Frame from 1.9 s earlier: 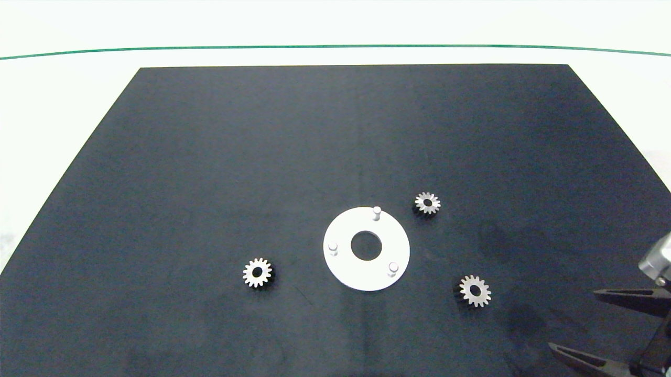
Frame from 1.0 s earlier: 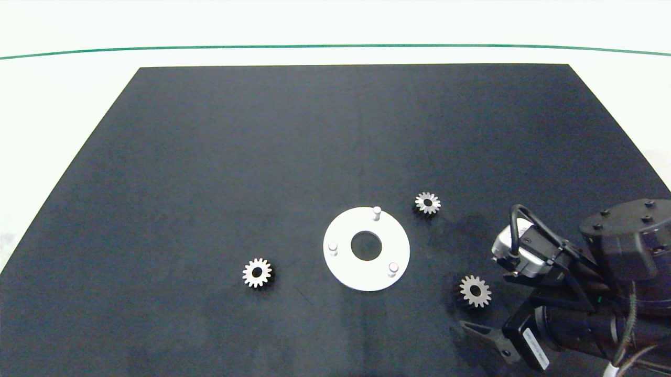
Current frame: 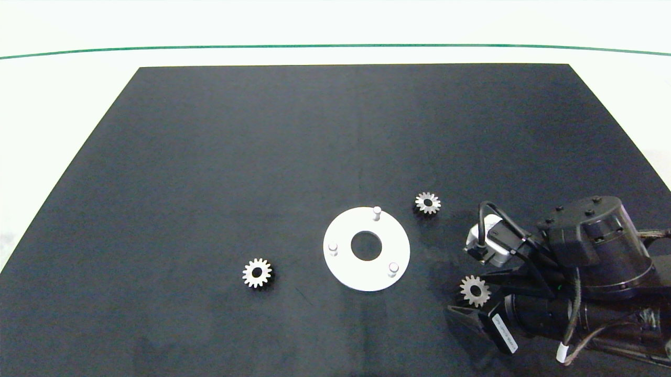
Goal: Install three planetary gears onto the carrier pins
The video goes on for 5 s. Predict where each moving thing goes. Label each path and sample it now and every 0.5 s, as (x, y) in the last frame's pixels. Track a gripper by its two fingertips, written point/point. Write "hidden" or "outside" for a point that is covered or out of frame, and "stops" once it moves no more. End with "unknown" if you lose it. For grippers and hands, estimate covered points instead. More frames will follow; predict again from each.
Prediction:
small silver gear: (474, 291) (474, 291) (474, 291) (474, 291) (477, 287) (471, 274) (450, 256) (416, 261) (401, 262) (396, 262) (395, 263)
robot's right gripper: (453, 304)/(481, 276) (457, 295)/(479, 275) (460, 294)/(476, 280) (464, 292)/(473, 284) (466, 289)/(471, 284) (468, 270)/(474, 265) (441, 257)/(446, 252) (408, 263)/(413, 258) (396, 262)/(401, 256) (390, 260)/(395, 255) (388, 263)/(393, 258)

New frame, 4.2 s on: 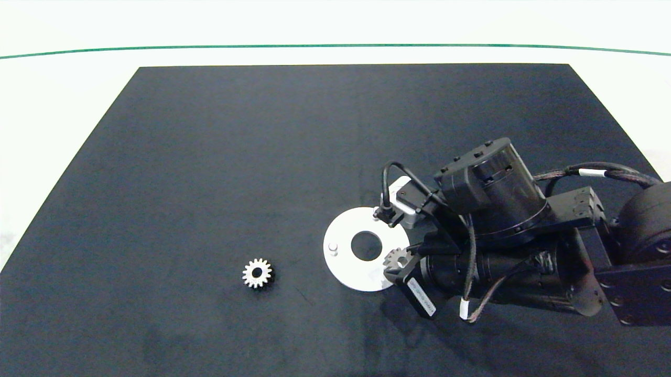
robot's right gripper: (394, 262)/(399, 257) (388, 261)/(393, 256) (380, 273)/(400, 251) (369, 285)/(412, 239) (420, 234)/(466, 195) (426, 206)/(472, 179) (405, 214)/(444, 190) (408, 213)/(440, 194) (411, 212)/(437, 197) (413, 209)/(432, 198) (416, 204)/(428, 197)

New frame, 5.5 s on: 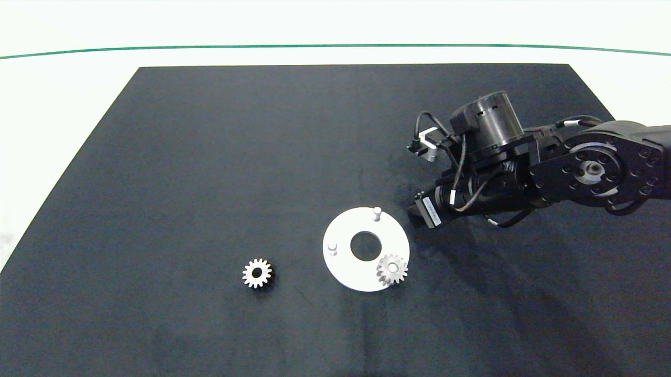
small silver gear: (426, 203) (424, 202) (408, 202) (393, 200) (384, 202) (380, 204) (379, 207) (378, 212) stops
robot's left gripper: outside outside outside outside outside outside outside outside outside outside (131, 276)/(188, 318)
robot's right gripper: (419, 203)/(425, 200) (419, 200)/(421, 200) (403, 201)/(405, 200) (390, 200)/(391, 199) (379, 201)/(380, 200) (376, 204)/(378, 203) (374, 207)/(376, 206) (353, 223)/(396, 191) (369, 215)/(414, 182) (579, 226)/(638, 179) outside

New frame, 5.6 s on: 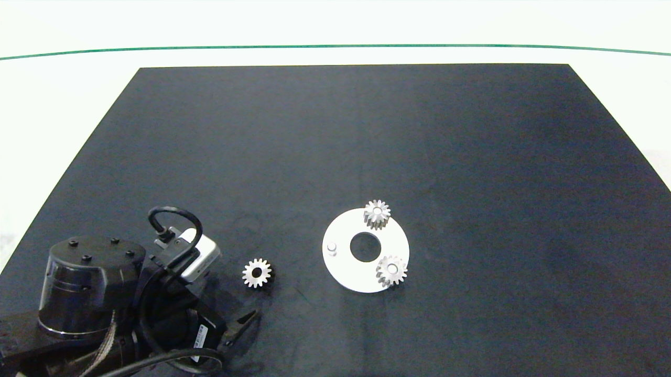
small silver gear: (258, 273) (258, 273) (258, 273) (258, 273) (258, 273) (255, 272) (254, 271) (256, 270) (259, 270) (260, 254) (285, 245)
robot's left gripper: (203, 273)/(252, 309) (215, 256)/(265, 291) (224, 257)/(268, 288) (231, 261)/(267, 287) (238, 262)/(267, 282) (240, 267)/(261, 282) (243, 269)/(257, 279) (248, 272)/(254, 277) (253, 274)/(256, 276) (254, 261)/(254, 261) (281, 252)/(281, 252)

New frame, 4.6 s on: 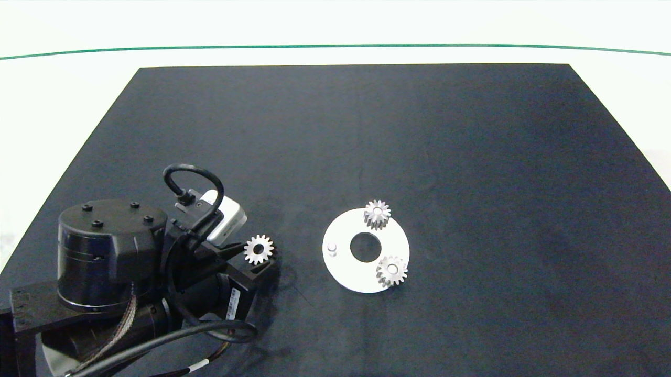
small silver gear: (260, 250) (291, 243) (312, 246) (331, 250) (337, 249) (332, 248) (328, 246) (330, 246) stops
robot's left gripper: (256, 256)/(256, 256) (287, 247)/(287, 247) (313, 253)/(313, 253) (329, 252)/(329, 252) (331, 249)/(331, 249) (324, 247)/(324, 247) (323, 247)/(323, 247) (326, 247)/(326, 247) (318, 240)/(338, 256) (303, 228)/(353, 268) (293, 226)/(345, 265)

